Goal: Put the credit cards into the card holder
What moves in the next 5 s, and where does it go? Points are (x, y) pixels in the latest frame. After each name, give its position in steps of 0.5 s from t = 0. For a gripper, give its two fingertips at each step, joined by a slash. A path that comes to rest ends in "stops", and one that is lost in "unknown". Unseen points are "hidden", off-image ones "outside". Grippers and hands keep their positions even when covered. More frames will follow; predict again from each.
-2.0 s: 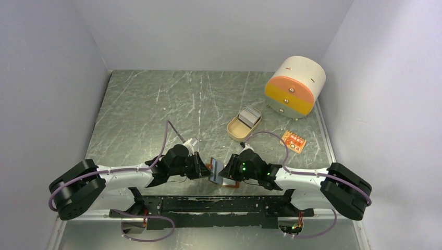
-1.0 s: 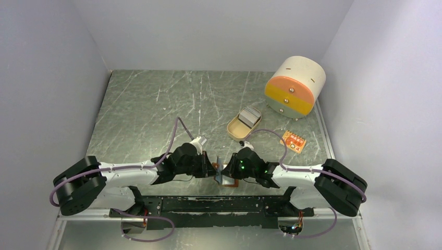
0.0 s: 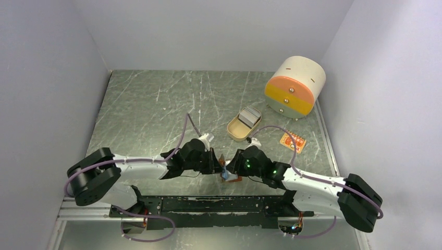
silver credit card with black stripe: (247, 119) (247, 119) hidden hidden hidden hidden hidden hidden hidden hidden (232, 159)
robot's left gripper: (224, 171)/(224, 171) (225, 171)/(226, 171) (219, 171)/(219, 171) (212, 172)/(212, 172) stops
robot's right gripper: (225, 167)/(230, 168) (228, 164)/(234, 165) (229, 155)/(236, 155) (243, 122)/(257, 120) (241, 119)/(252, 112) (245, 121)/(255, 114) (248, 117)/(256, 112) (249, 116)/(253, 113) (246, 117)/(246, 116) (237, 126)/(237, 126) (231, 160)/(231, 160)

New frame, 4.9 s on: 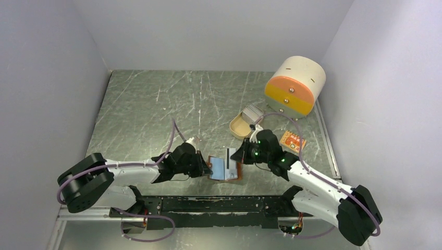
silver credit card with black stripe: (232, 158) (230, 163) (231, 165) (230, 167) (230, 168) (230, 168) (229, 169) (230, 168) (230, 165) stops
robot's right gripper: (231, 157)/(231, 157) (229, 162)/(229, 162) (229, 163)/(230, 163) (230, 165)/(230, 165) (229, 166)/(229, 166) (229, 167)/(230, 168) (230, 167)/(231, 167) (228, 166)/(228, 167) (230, 164)/(230, 165) stops

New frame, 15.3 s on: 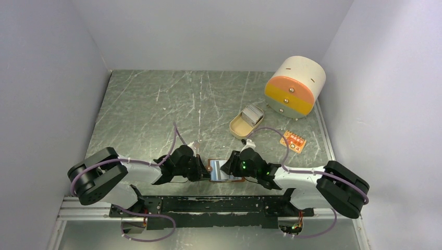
robot's right gripper: (221, 168)/(227, 169) (224, 170)/(230, 171) (223, 171)/(229, 171) (220, 170)/(223, 170) (217, 172)/(222, 172) (218, 176)/(221, 176) (216, 177)/(218, 177) (218, 177)/(220, 178) (218, 177)/(220, 177) (219, 174)/(224, 174) (222, 174)/(224, 174)

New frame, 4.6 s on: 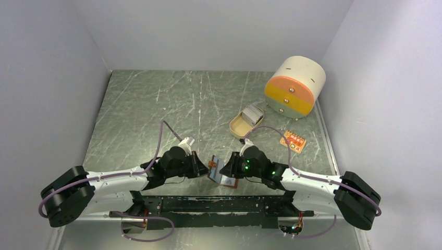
robot's right gripper: (220, 171)/(224, 172) (220, 173)/(221, 173) (218, 172)/(219, 172) (217, 172)/(218, 172) (220, 170)/(223, 170) (220, 170)/(225, 170) (220, 170)/(224, 171) (220, 169)/(224, 170) (224, 169)/(229, 170) (227, 169)/(236, 169) (228, 167)/(239, 167)

